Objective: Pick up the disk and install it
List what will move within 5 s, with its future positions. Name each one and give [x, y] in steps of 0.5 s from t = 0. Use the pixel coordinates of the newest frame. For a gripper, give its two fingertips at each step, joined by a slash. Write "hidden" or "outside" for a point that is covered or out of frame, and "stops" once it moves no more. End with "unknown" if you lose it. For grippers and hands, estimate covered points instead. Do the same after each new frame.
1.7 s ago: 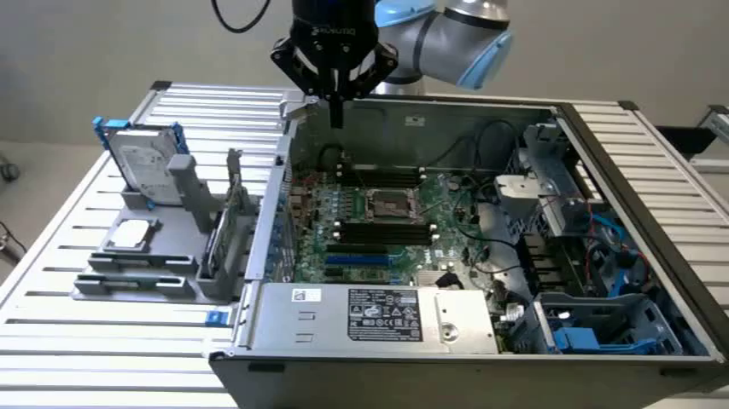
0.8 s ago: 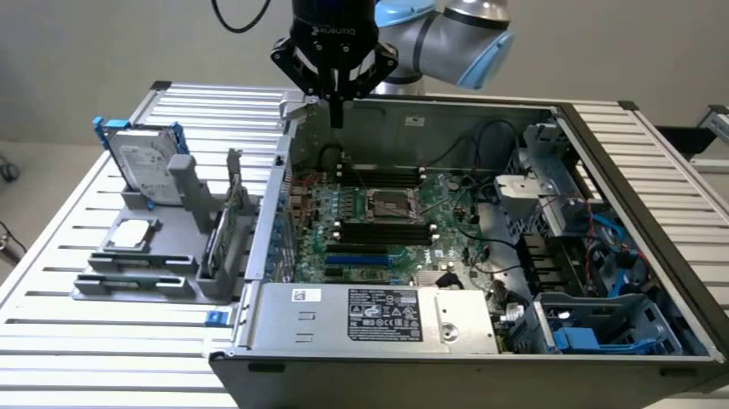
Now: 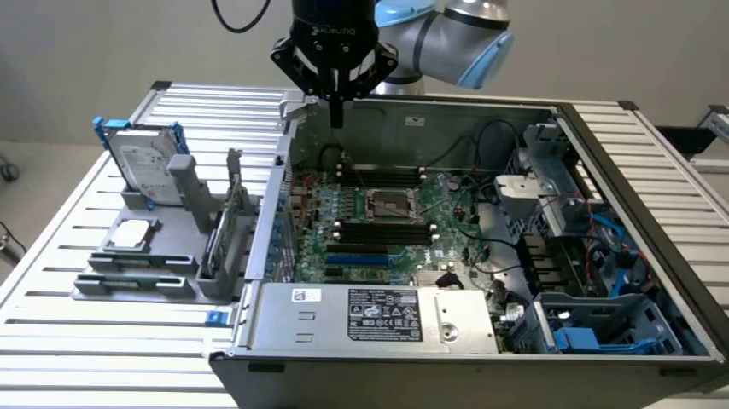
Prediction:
gripper: [338, 125]/[338, 125] [336, 125]/[336, 125] [318, 124]/[317, 124] [300, 123]/[299, 123] [284, 120]/[284, 120] [271, 115]/[271, 114] [255, 110]/[254, 110] [238, 106]/[238, 106] [222, 102]/[221, 102] [205, 100]/[204, 100] [189, 97]/[188, 97]

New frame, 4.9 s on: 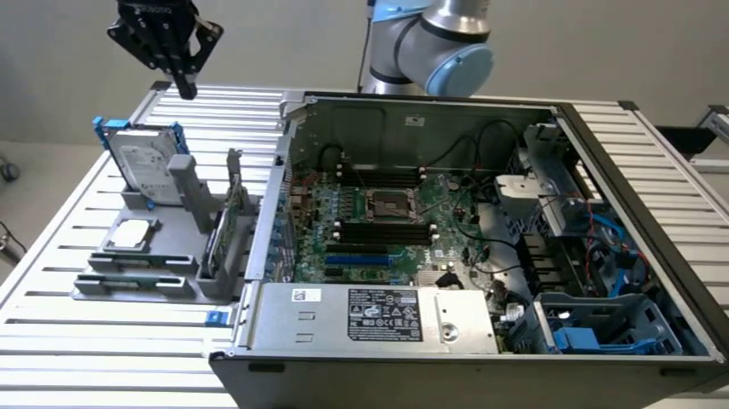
gripper: [192, 98]/[191, 98] [175, 96]/[174, 96] [158, 95]/[157, 95] [140, 95]/[139, 95] [123, 95]/[122, 95] [117, 96]/[117, 96] [115, 97]/[114, 97] [115, 97]/[114, 97] [115, 97]/[114, 97] [116, 97]/[113, 97] [126, 97]/[103, 96]

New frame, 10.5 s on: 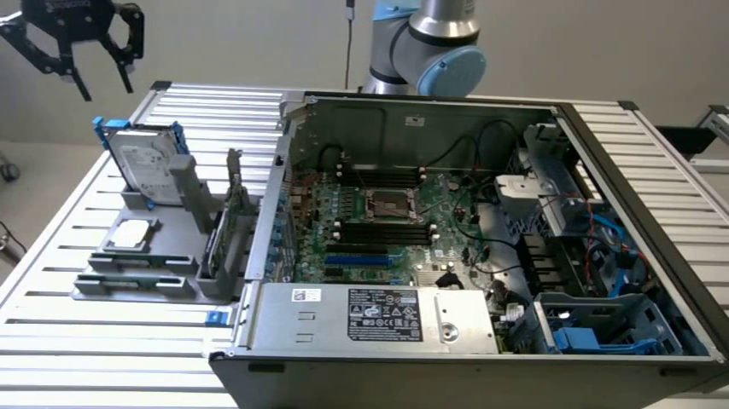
gripper: [128, 92]/[91, 99] [128, 93]/[92, 102] [128, 95]/[93, 105] [128, 96]/[94, 108] [128, 98]/[96, 111] [128, 100]/[98, 114] [128, 102]/[101, 117] [128, 103]/[103, 119] [128, 105]/[105, 121] [128, 106]/[108, 123] [128, 108]/[111, 126]

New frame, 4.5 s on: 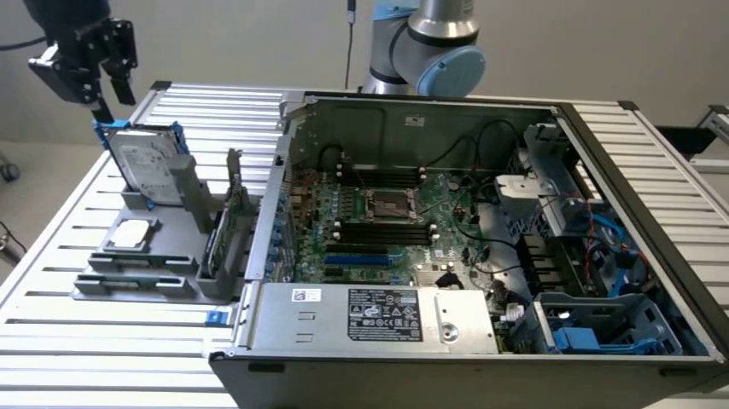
gripper: [128, 106]/[108, 123] [128, 108]/[111, 126] [129, 112]/[114, 130] [130, 115]/[117, 134] [130, 117]/[117, 136] [131, 121]/[119, 140] [130, 124]/[118, 143] [129, 125]/[117, 144] [130, 129]/[119, 148] [132, 131]/[121, 151] [134, 135]/[123, 154]

